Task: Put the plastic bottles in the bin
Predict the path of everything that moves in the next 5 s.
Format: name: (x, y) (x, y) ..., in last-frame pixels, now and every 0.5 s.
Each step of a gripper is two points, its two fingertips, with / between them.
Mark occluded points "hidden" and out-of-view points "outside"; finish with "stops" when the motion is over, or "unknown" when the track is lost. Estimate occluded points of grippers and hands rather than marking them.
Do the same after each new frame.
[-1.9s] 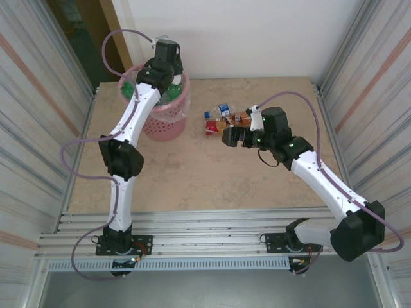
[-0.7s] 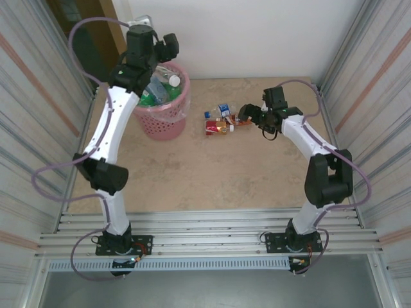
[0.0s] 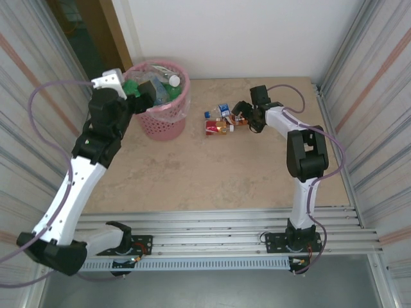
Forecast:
brown-labelled plastic bottle: (238, 119) (240, 120) (247, 123) (254, 132) (258, 131) (247, 125) (235, 119) (220, 110) (193, 92) (166, 73) (163, 82)
robot's left gripper: (121, 90)/(147, 83) (119, 112)/(143, 103) (121, 116)/(144, 106) (123, 117)/(145, 108) (140, 118)/(161, 113) (172, 121)/(189, 120) (203, 126)/(214, 130) (222, 128)/(230, 133) (214, 127)/(216, 128) (161, 94)/(166, 96) (149, 104)/(153, 107)
robot's right gripper: (237, 113)/(253, 124) (236, 112)/(251, 124) (243, 114)/(257, 124) (251, 123)/(260, 128) (255, 127)/(264, 132) (240, 120)/(249, 122) (226, 114)/(234, 114) (218, 106)/(226, 105) (214, 100)/(230, 98) (235, 91)/(254, 92) (239, 97)/(259, 99)

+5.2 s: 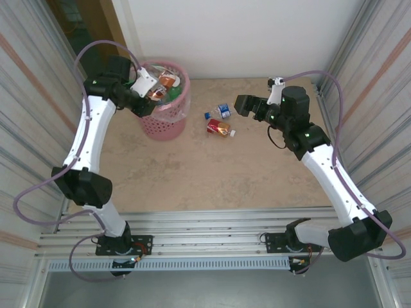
brown-labelled plastic bottle: (162, 86) (159, 91) stops
robot's left gripper: (147, 104)/(151, 108) (142, 97)/(150, 106) (142, 89)/(153, 101) (150, 87)/(156, 94) (152, 89)/(156, 93) (145, 75)/(157, 88) (121, 84)/(148, 94) (120, 142)/(143, 138) (120, 163)/(139, 153) (122, 162)/(141, 151) (128, 159)/(146, 149)
robot's right gripper: (238, 98)/(258, 100) (239, 98)/(258, 101) (238, 99)/(257, 102) (237, 100)/(256, 104) (237, 102)/(256, 106) (236, 104)/(256, 108) (226, 113)/(245, 114) (219, 128)/(237, 124) (214, 128)/(230, 120) (214, 137)/(226, 130) (214, 144)/(222, 139)

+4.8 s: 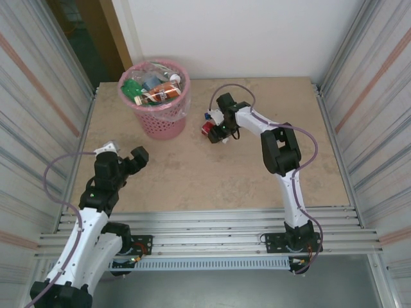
red-labelled plastic bottle: (213, 132) (218, 123) (213, 119) (209, 115) (204, 115) (198, 118) (192, 114) (141, 72) (138, 62) (147, 63) (149, 68)
robot's left gripper: (124, 160)/(143, 150) (138, 151)/(155, 143) (179, 132)/(194, 131) (193, 122)/(207, 124) (189, 114)/(204, 120) (190, 114)/(207, 117) (192, 113)/(201, 114) (126, 60)/(136, 56) (121, 57)/(130, 52) (141, 58)/(150, 53) (142, 61)/(152, 55)
robot's right gripper: (213, 139)/(221, 134) (214, 131)/(224, 128) (208, 127)/(217, 120) (206, 122)/(215, 115) (199, 126)/(207, 119) (192, 132)/(200, 124) (192, 132)/(201, 123) (210, 117)/(231, 107) (241, 108)/(264, 108) (243, 107)/(266, 108) (240, 109)/(262, 110)

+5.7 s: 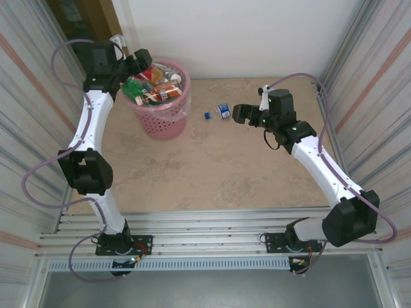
clear bottle with blue cap: (220, 111) (220, 111) (220, 111) (220, 111) (220, 111) (220, 111) (221, 111) (229, 116) (233, 122) (222, 113) (210, 114)
robot's left gripper: (131, 64)/(147, 56) (125, 77)/(141, 70) (125, 74)/(142, 67) (114, 71)/(135, 63) (108, 95)/(130, 87) (108, 98)/(129, 89) (109, 99)/(131, 90) (110, 104)/(132, 95) (121, 99)/(142, 92) (157, 97)/(174, 97) (185, 100)/(200, 104)
robot's right gripper: (237, 110)/(258, 111) (235, 109)/(256, 111) (234, 110)/(255, 111) (231, 102)/(249, 111) (221, 103)/(238, 113) (214, 99)/(230, 110) (219, 102)/(233, 114) (225, 107)/(233, 112) (227, 115)/(236, 119) (213, 108)/(221, 104) (199, 114)/(207, 105)

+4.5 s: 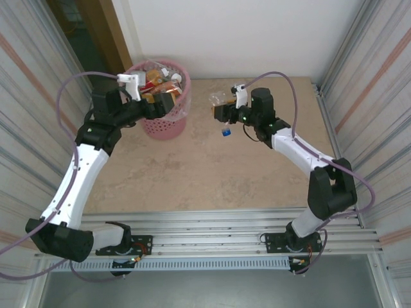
clear bottle with blue cap: (222, 113) (210, 114) (206, 113) (204, 113) (180, 90) (150, 60) (135, 48) (130, 57) (132, 63) (135, 64) (134, 66)
robot's left gripper: (156, 97)/(174, 97) (185, 100)/(200, 104) (190, 105)/(204, 108) (195, 106)/(203, 107) (190, 101)/(198, 102) (136, 55)/(144, 54) (125, 46)/(130, 39) (120, 59)/(122, 51) (121, 64)/(121, 56) (124, 65)/(124, 57) (125, 71)/(125, 60)
robot's right gripper: (214, 107)/(221, 104) (199, 114)/(207, 105) (194, 112)/(202, 102) (192, 114)/(200, 104) (187, 119)/(203, 98) (204, 106)/(226, 91) (225, 106)/(249, 101) (227, 110)/(251, 106) (227, 110)/(250, 107) stops

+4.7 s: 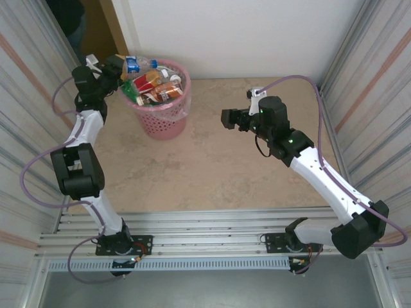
robot's left gripper: (124, 67)/(124, 59) (125, 73)/(126, 61) (122, 76)/(125, 63) (119, 79)/(125, 66) (116, 83)/(124, 69) (116, 83)/(123, 72) (116, 77)/(120, 67) (123, 77)/(126, 67) (124, 81)/(130, 70) (120, 85)/(129, 73) (116, 91)/(128, 77)
robot's right gripper: (226, 111)/(249, 108) (225, 111)/(248, 108) (224, 111)/(247, 109) (223, 112)/(246, 109) (221, 113)/(244, 109) (221, 112)/(244, 109) (220, 112)/(243, 109) stops

